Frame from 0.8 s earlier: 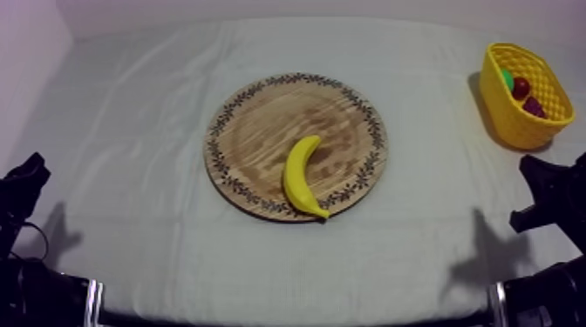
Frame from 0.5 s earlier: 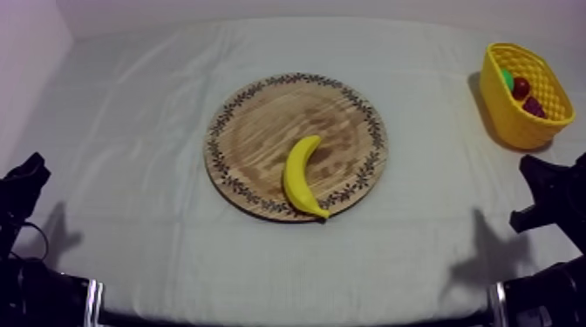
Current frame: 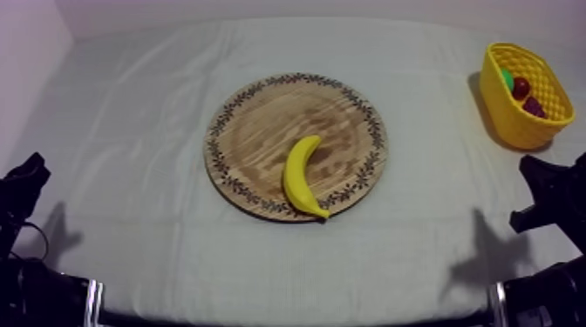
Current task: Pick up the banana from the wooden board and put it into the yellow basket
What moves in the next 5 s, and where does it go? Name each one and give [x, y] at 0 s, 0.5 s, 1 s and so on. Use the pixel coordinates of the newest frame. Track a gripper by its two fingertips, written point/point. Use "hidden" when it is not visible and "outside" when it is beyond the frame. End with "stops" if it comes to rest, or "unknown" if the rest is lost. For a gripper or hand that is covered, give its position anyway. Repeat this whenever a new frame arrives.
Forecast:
robot's right gripper: [531, 170]/[531, 170] [531, 171]/[531, 170] [531, 170]/[531, 170] [531, 170]/[531, 170] [530, 170]/[530, 170] [528, 174]/[528, 174] [550, 131]/[550, 131] [541, 33]/[541, 33] outside [341, 71]/[368, 60] [306, 144]/[364, 113]

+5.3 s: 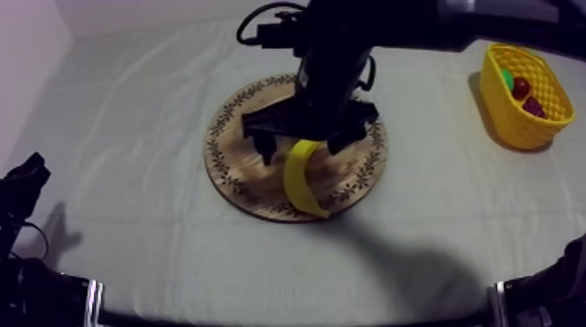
yellow banana: [299, 177] [301, 178] [310, 168] [352, 115] [433, 56] [497, 41] [522, 64] [518, 101] stops
robot's right gripper: [285, 158]/[343, 129] [279, 173]/[332, 150] [298, 173]/[323, 161] [323, 135]/[348, 124] [427, 33]/[453, 32] [517, 27]/[539, 33] [518, 46]/[548, 55] [524, 32]/[565, 45] [556, 38]/[563, 39] [566, 111]/[566, 111] [534, 176]/[534, 176]

